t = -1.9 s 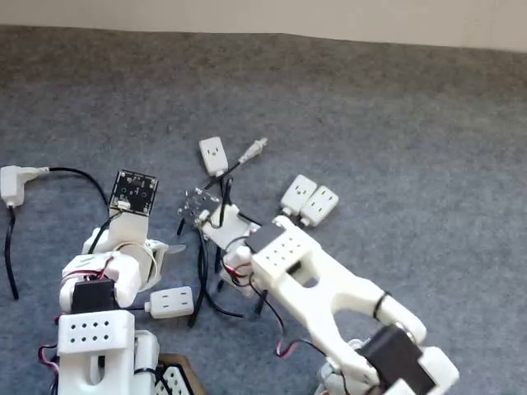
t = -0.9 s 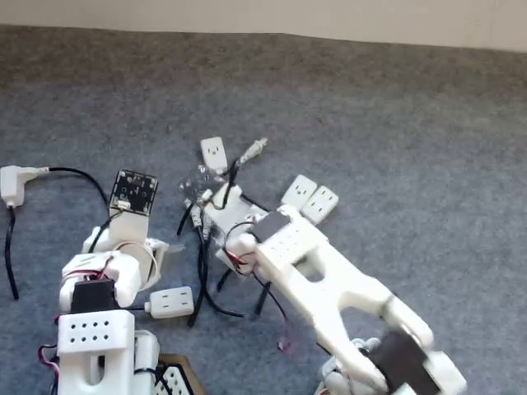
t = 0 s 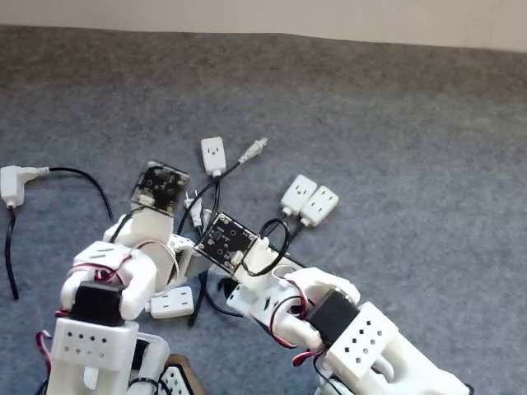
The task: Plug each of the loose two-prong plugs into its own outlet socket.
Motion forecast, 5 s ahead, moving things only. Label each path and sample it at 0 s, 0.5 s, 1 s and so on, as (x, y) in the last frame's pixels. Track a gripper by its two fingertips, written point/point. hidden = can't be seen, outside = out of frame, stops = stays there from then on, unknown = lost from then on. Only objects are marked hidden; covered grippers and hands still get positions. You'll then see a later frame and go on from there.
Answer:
left gripper: (210, 262)/(159, 245) (214, 267)/(162, 255) (150, 225)/(89, 219) (38, 218)/(2, 212) (29, 223)/(1, 218) (21, 228)/(0, 223) (17, 232)/(0, 225) (12, 235)/(0, 226) stops
right gripper: (216, 262)/(227, 249) (219, 260)/(231, 248) (214, 253)/(226, 241) (188, 273)/(188, 258) (186, 289)/(179, 275) (183, 300)/(173, 288) (181, 306)/(170, 293) (178, 311)/(167, 299) stops

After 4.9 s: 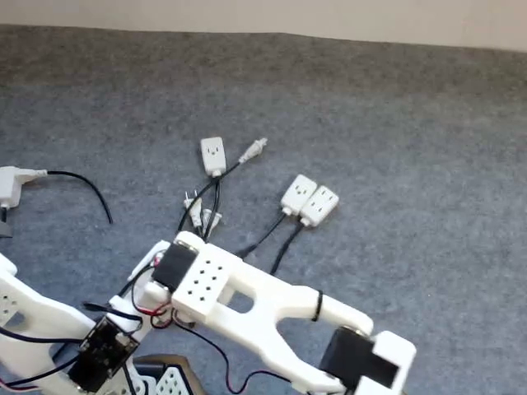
left gripper: (12, 235)/(0, 226) (11, 237)/(0, 228) (22, 244)/(0, 235) (16, 240)/(0, 231) (16, 241)/(0, 231) (14, 241)/(0, 232) (37, 229)/(12, 220) (77, 209)/(33, 200) (111, 282)/(72, 246) (141, 324)/(120, 283) (160, 339)/(145, 295)
right gripper: (176, 312)/(166, 300) (176, 314)/(166, 301) (175, 315)/(164, 303) (170, 312)/(160, 300) (170, 314)/(159, 302) (169, 317)/(153, 297) (177, 258)/(173, 235) (193, 160)/(211, 136) (263, 170)/(284, 156) (300, 224)/(316, 216) (311, 255)/(324, 249)

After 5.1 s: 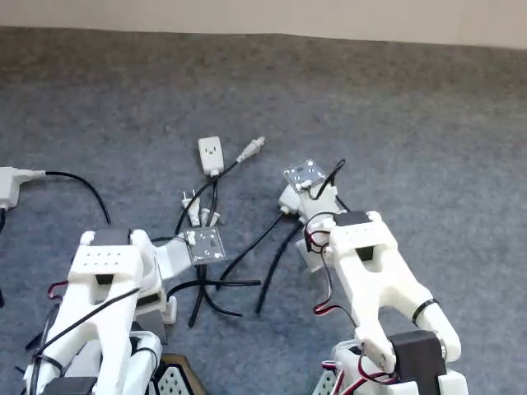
white outlet socket: (153, 309) (144, 293) hidden hidden hidden hidden (74, 211) (74, 211) (73, 211) (71, 213) hidden
white two-prong plug: (170, 309) (161, 287) hidden hidden hidden (98, 200) (98, 200) (97, 200) (96, 200) (93, 200) hidden
white outlet socket: (211, 156) (211, 156) (211, 156) (211, 156) (211, 156) (211, 156) (211, 156) (201, 157) (188, 159) (173, 162) (159, 170)
left gripper: (163, 342)/(148, 296) (148, 309)/(140, 281) (77, 257)/(64, 235) (56, 225)/(35, 207) (74, 206)/(47, 191) (84, 170)/(56, 157) (194, 156)/(170, 152) (212, 158)/(189, 156) (202, 163)/(178, 160) (186, 168)/(163, 156) (166, 181)/(148, 159)
right gripper: (313, 260)/(325, 253) (313, 259)/(325, 252) (313, 260)/(326, 253) (314, 261)/(326, 254) (314, 261)/(326, 254) (314, 261)/(326, 254) (334, 255)/(347, 251) (348, 250)/(361, 248) (359, 245)/(372, 244) (358, 244)/(371, 243) (353, 244)/(366, 242)

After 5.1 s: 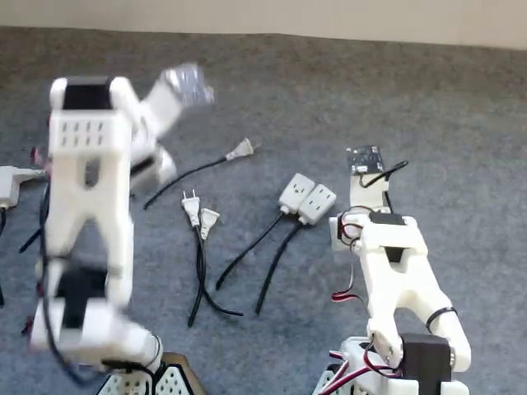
white outlet socket: (156, 171) (149, 281) (154, 283) (157, 298) (157, 298) (157, 298) (157, 301) (157, 305) (157, 309) (155, 301) (152, 285)
left gripper: (161, 184)/(145, 160) (144, 295)/(136, 270) (146, 276)/(137, 264) (145, 281)/(137, 269) (149, 285)/(142, 273) (152, 292)/(145, 279) (152, 302)/(145, 286) (151, 313)/(145, 291) (151, 324)/(146, 297) (147, 307)/(142, 281) (142, 271)/(136, 251)

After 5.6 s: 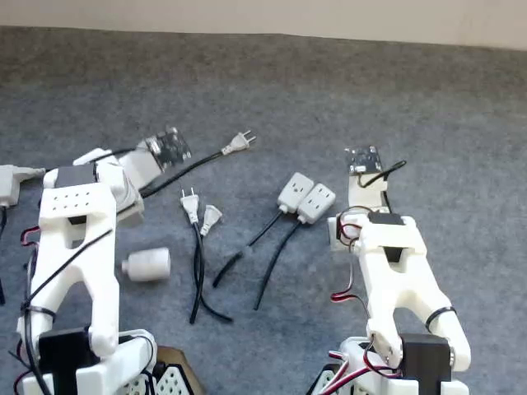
white outlet socket: (147, 265) (149, 273) (144, 275) (144, 272) (147, 282) (150, 292) (153, 309) (154, 313) (153, 301) (149, 270) (153, 272)
left gripper: (136, 227)/(129, 215) (142, 236)/(134, 225) (151, 283)/(138, 260) (144, 276)/(136, 262) (141, 281)/(132, 268) (139, 291)/(130, 276) (143, 317)/(134, 296) (153, 326)/(144, 300) (155, 317)/(150, 289) (152, 285)/(149, 258) (157, 287)/(153, 259)

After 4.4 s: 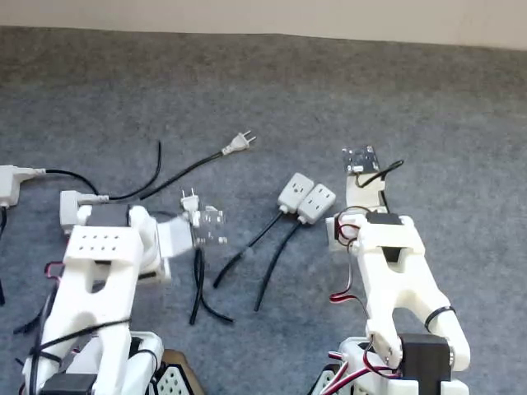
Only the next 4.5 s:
white two-prong plug: (211, 219) hidden hidden (211, 219) (211, 219) (211, 219) (217, 220) (238, 218) (228, 199) (226, 233)
left gripper: (151, 284)/(148, 258) (156, 287)/(152, 259) (156, 283)/(151, 256) (136, 255)/(129, 237) (73, 223)/(55, 210) (48, 210)/(25, 200) (49, 213)/(26, 203) (49, 215)/(26, 204) (49, 215)/(26, 204) (52, 223)/(27, 211)
right gripper: (348, 244)/(361, 242) (348, 244)/(361, 242) (343, 244)/(357, 242) (332, 240)/(346, 237) (278, 220)/(295, 215) (222, 214)/(249, 209) (216, 217)/(240, 217) (231, 213)/(248, 219) (221, 198)/(238, 194) (221, 230)/(238, 225)

